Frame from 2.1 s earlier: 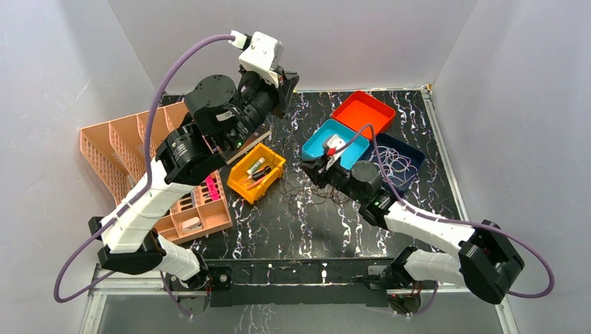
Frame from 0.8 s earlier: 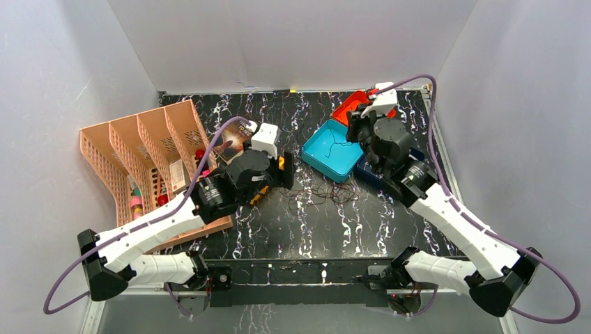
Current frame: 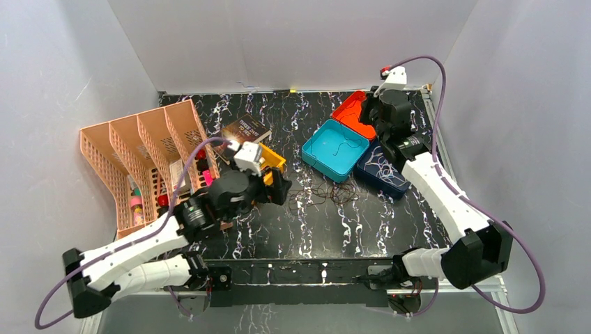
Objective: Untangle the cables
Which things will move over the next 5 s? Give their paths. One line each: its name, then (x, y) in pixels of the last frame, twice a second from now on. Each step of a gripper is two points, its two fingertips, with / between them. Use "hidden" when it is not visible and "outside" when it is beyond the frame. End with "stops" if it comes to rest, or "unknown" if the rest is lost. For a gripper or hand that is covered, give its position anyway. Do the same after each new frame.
thin dark cable: (349, 135) (354, 125) (354, 112) (354, 100) (355, 92) (364, 75) (363, 92) (362, 105) (361, 113) stops
robot's left gripper: (263, 173)/(291, 180) (228, 159)/(255, 164) (244, 166)/(273, 171) (246, 171)/(275, 174) (248, 175)/(277, 179) (250, 176)/(279, 181) (251, 177)/(281, 184) (252, 178)/(282, 186) (253, 180)/(283, 187) stops
robot's right gripper: (364, 103)/(364, 103) (373, 102)/(373, 102) (368, 99)/(368, 99) (363, 98)/(363, 98) (364, 86)/(364, 86) (377, 64)/(377, 64) (372, 80)/(372, 80) (370, 95)/(370, 95) (367, 116)/(367, 116) (365, 119)/(367, 119) (364, 104)/(374, 104)

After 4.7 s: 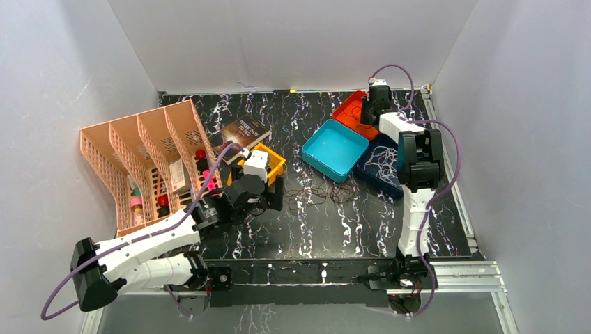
robot's left gripper: (254, 182)/(283, 189) (255, 183)/(284, 191) (256, 183)/(285, 191) (256, 184)/(285, 191) (256, 185)/(285, 192) (257, 186)/(286, 193) (263, 190)/(291, 197) (280, 195)/(305, 203) (306, 184)/(322, 190) (312, 183)/(324, 188) (317, 186)/(323, 189)
robot's right gripper: (364, 119)/(368, 119) (366, 98)/(377, 99) (354, 99)/(359, 99) (351, 113)/(353, 113) (359, 116)/(362, 117) (353, 97)/(357, 98) (355, 112)/(360, 114) (346, 152)/(353, 153) (354, 182)/(361, 183) stops

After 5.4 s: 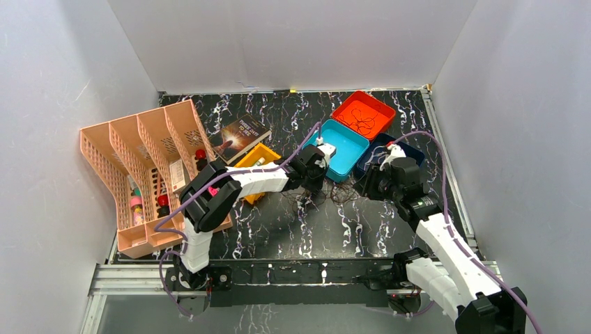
thin black cable: (331, 193) (324, 190) (318, 187) (314, 187) (314, 193) (313, 195) (312, 197) (318, 193) (327, 182) (329, 166) (330, 153)
thin black cable: (318, 195) (314, 192) (312, 189) (310, 189) (310, 196) (310, 199) (309, 202) (310, 207) stops
thin brown cable: (308, 197) (308, 193) (308, 191) (309, 191) (309, 197) (309, 201) (308, 203) (310, 209) stops
robot's left gripper: (320, 186)/(321, 187) (319, 173)/(320, 173) (312, 165)/(314, 166) (310, 173)/(311, 174) (311, 179)/(312, 180) (310, 183)/(311, 184) (310, 183)/(311, 184) (303, 176)/(312, 186) (288, 171)/(304, 186) (292, 162)/(310, 177) (308, 156)/(325, 169)
robot's right gripper: (354, 185)/(361, 186) (353, 184)/(362, 185) (345, 175)/(355, 172) (324, 182)/(333, 172) (318, 178)/(327, 166) (314, 176)/(321, 166) (309, 175)/(312, 170) (313, 166)/(313, 166) (329, 142)/(329, 142) (337, 120)/(337, 120) (334, 121)/(334, 121)

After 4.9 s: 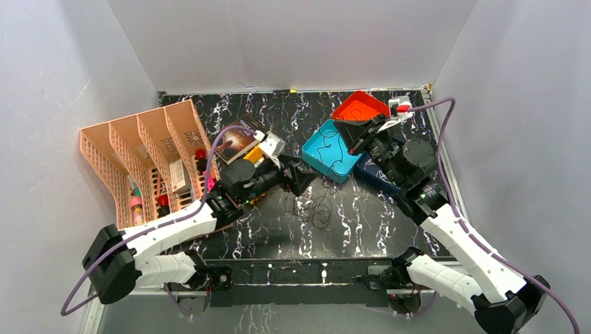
robot's left gripper: (300, 159)/(317, 172) (312, 157)/(329, 170) (327, 155)/(339, 164) (326, 181)/(329, 183) (311, 191)/(317, 193) (285, 178)/(301, 183) (267, 181)/(287, 186) (266, 184)/(286, 189) (264, 186)/(285, 190) stops
robot's right gripper: (336, 120)/(336, 120) (333, 120)/(333, 120) (328, 121)/(328, 121) (331, 115)/(331, 115) (342, 108)/(342, 108) (340, 119)/(340, 119) (344, 121)/(344, 121) (343, 122)/(343, 122) (334, 134)/(339, 134) stops

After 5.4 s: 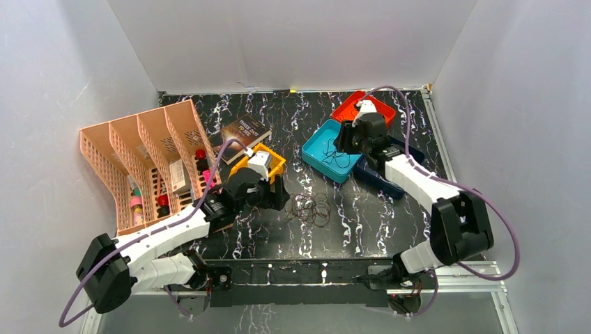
thin black cable: (309, 209) (309, 209) (309, 209) (309, 209) (306, 204) (300, 201) (298, 201) (304, 181) (310, 161) (311, 155) (312, 147)
robot's left gripper: (270, 190)/(289, 195) (285, 193)/(297, 198) (287, 207)/(294, 211) (291, 205)/(292, 205) (297, 182)/(298, 182) (300, 170)/(301, 171) (302, 167)/(303, 168) (307, 153)/(308, 154) (304, 134)/(306, 134) (305, 132)/(306, 132) (309, 125)/(310, 126)
robot's right gripper: (335, 142)/(345, 142) (339, 171)/(349, 171) (341, 184)/(350, 184) (340, 182)/(350, 183) (333, 180)/(344, 178) (315, 175)/(328, 167) (305, 168)/(319, 159) (304, 168)/(319, 164) (324, 186)/(341, 181) (312, 177)/(325, 162) (296, 161)/(302, 155)

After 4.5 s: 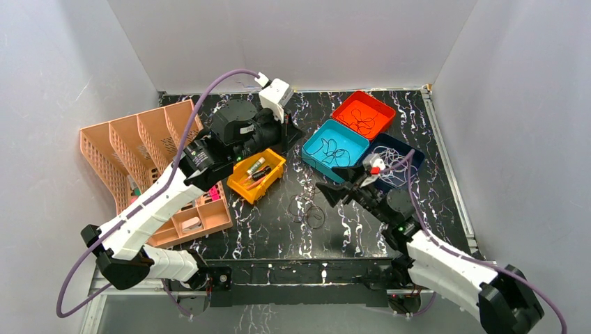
thin black cable: (311, 155) (312, 147) (315, 131) (319, 106) (318, 107) (322, 146) (328, 146) (332, 149) (336, 151) stops
robot's left gripper: (305, 132)/(306, 132) (308, 128)/(309, 129) (313, 104)/(314, 105) (312, 71)/(313, 72) (301, 83)/(302, 84) (302, 125)/(303, 126) (306, 131)/(308, 131) (323, 130)/(324, 130) (327, 134)/(328, 134) (326, 136)/(327, 137) (321, 136)/(331, 139)
robot's right gripper: (317, 181)/(331, 167) (297, 160)/(305, 150) (302, 176)/(304, 174) (312, 195)/(314, 193) (321, 175)/(321, 175) (335, 153)/(335, 153) (342, 131)/(342, 131) (341, 128)/(341, 128) (339, 133)/(344, 134) (348, 126)/(359, 127) (352, 140)/(363, 142)

